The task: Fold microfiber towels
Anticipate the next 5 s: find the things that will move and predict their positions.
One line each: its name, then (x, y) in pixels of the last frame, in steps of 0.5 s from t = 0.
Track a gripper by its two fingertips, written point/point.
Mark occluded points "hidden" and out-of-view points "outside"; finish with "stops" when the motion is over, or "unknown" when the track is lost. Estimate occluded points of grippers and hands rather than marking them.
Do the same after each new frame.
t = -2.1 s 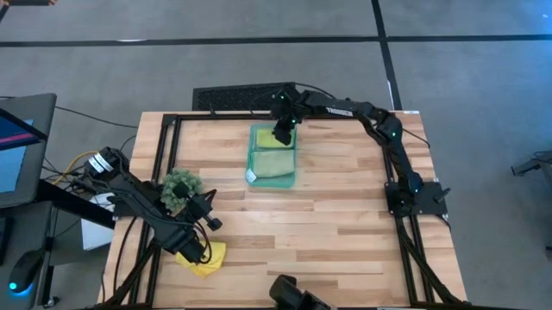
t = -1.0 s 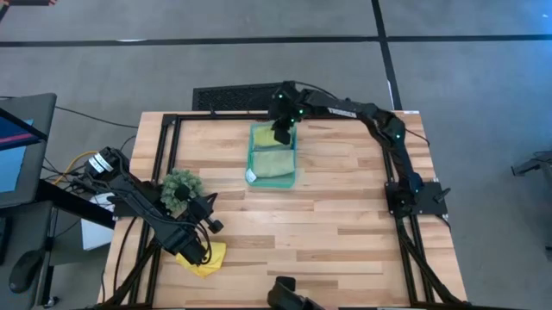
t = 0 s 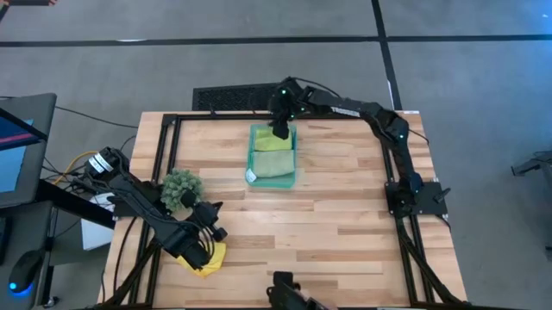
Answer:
yellow microfiber towel: (201, 257) (201, 257) (201, 257) (201, 257) (201, 257) (203, 252) (251, 247) (250, 232) (260, 228) (270, 224) (280, 220)
robot's left gripper: (222, 202)/(222, 202) (221, 230)/(221, 230) (214, 274)/(214, 274) (197, 279)/(197, 279) (201, 272)/(202, 281) (204, 266)/(204, 269) (241, 238)/(241, 238) (259, 229)/(259, 229) (264, 247)/(264, 256) (260, 243)/(259, 253) (275, 215)/(275, 215)
robot's right gripper: (269, 128)/(270, 118) (267, 144)/(266, 139) (287, 199)/(286, 196) (303, 247)/(301, 244) (299, 253)/(297, 250) (299, 253)/(297, 250) (309, 243)/(308, 240) (319, 230)/(318, 228) (312, 227)/(312, 224) stops

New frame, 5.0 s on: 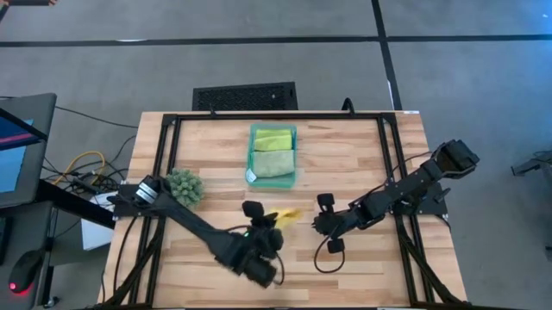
robot's left gripper: (275, 215)/(275, 215) (261, 227)/(264, 232) (259, 230)/(263, 241) (275, 221)/(275, 224) (286, 204)/(286, 204) (281, 204)/(285, 213) (281, 219)/(283, 231) (260, 217)/(261, 224) (266, 210)/(267, 216) (258, 194)/(259, 199) (281, 211)/(282, 217)
robot's right gripper: (313, 227)/(312, 224) (314, 227)/(314, 224) (312, 225)/(311, 223) (311, 225)/(311, 222) (314, 217)/(314, 215) (311, 220)/(311, 218) (303, 221)/(304, 215) (309, 224)/(309, 220) (318, 240)/(316, 235) (312, 243)/(311, 239) (319, 258)/(316, 254)

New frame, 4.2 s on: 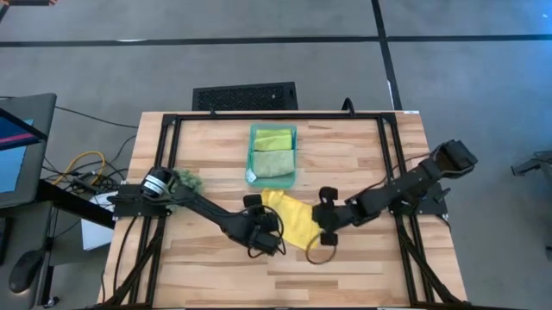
yellow microfiber towel: (290, 220) (288, 223) (287, 226) (285, 229) (285, 230) (280, 235) (270, 241) (269, 243) (280, 243) (285, 246) (285, 245)
robot's left gripper: (265, 213)/(266, 219) (261, 192)/(263, 197) (298, 232)/(298, 239) (310, 228)/(310, 236) (311, 236)/(311, 237) (277, 245)/(277, 245) (232, 256)/(234, 260) (253, 244)/(257, 250) (268, 231)/(270, 234) (238, 228)/(239, 228) (277, 244)/(277, 244)
robot's right gripper: (313, 220)/(313, 216) (306, 257)/(304, 252) (327, 254)/(325, 250) (329, 248)/(327, 243) (328, 248)/(326, 243) (323, 248)/(321, 243) (302, 243)/(301, 238) (288, 244)/(287, 239) (309, 247)/(307, 242) (318, 256)/(316, 251) (316, 255)/(315, 250)

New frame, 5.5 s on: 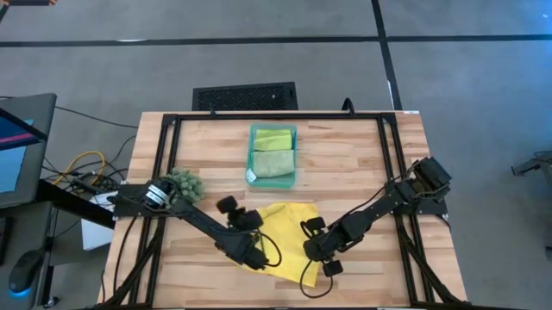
robot's left gripper: (245, 208)/(245, 208) (263, 223)/(263, 223) (261, 200)/(261, 200) (268, 215)/(268, 215) (274, 211)/(274, 211) (270, 234)/(270, 234) (263, 225)/(263, 225) (255, 232)/(255, 232) (256, 228)/(256, 228) (246, 238)/(246, 238) (254, 228)/(254, 228)
robot's right gripper: (316, 255)/(314, 250) (320, 259)/(318, 255) (323, 265)/(321, 260) (323, 265)/(320, 260) (321, 262)/(319, 257) (319, 227)/(318, 225) (327, 239)/(327, 238) (332, 236)/(332, 235) (318, 244)/(318, 243) (312, 234)/(312, 233) (312, 226)/(312, 226)

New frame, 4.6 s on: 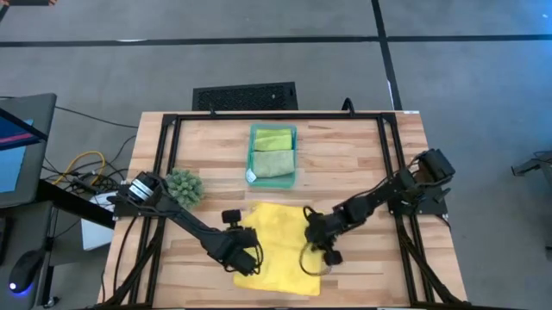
robot's left gripper: (242, 234)/(242, 234) (256, 223)/(256, 223) (249, 207)/(249, 207) (255, 208)/(255, 208) (246, 204)/(246, 204) (246, 202)/(246, 202) (248, 202)/(248, 202) (245, 202)/(245, 202) (248, 203)/(248, 203) (245, 201)/(245, 201) (252, 211)/(252, 211)
robot's right gripper: (313, 248)/(312, 247) (318, 221)/(318, 220) (325, 219)/(325, 218) (319, 206)/(319, 206) (320, 214)/(320, 213) (319, 213)/(319, 212) (318, 216)/(318, 215) (318, 215)/(318, 214) (319, 215)/(319, 214) (322, 209)/(322, 208) (316, 212)/(316, 211)

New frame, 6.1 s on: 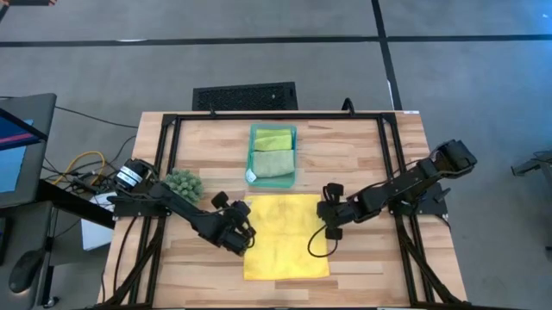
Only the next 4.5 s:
robot's left gripper: (245, 206)/(245, 206) (243, 201)/(243, 201) (259, 236)/(259, 236) (241, 284)/(241, 287) (245, 264)/(244, 270) (247, 262)/(247, 262) (251, 261)/(251, 261) (251, 261)/(251, 261) (251, 261)/(251, 261) (247, 280)/(247, 280)
robot's right gripper: (320, 211)/(320, 210) (316, 211)/(316, 210) (314, 212)/(314, 211) (314, 215)/(314, 214) (314, 215)/(314, 214) (320, 254)/(318, 251) (324, 275)/(317, 266) (321, 263)/(317, 257) (322, 260)/(321, 259) (331, 286)/(331, 286)

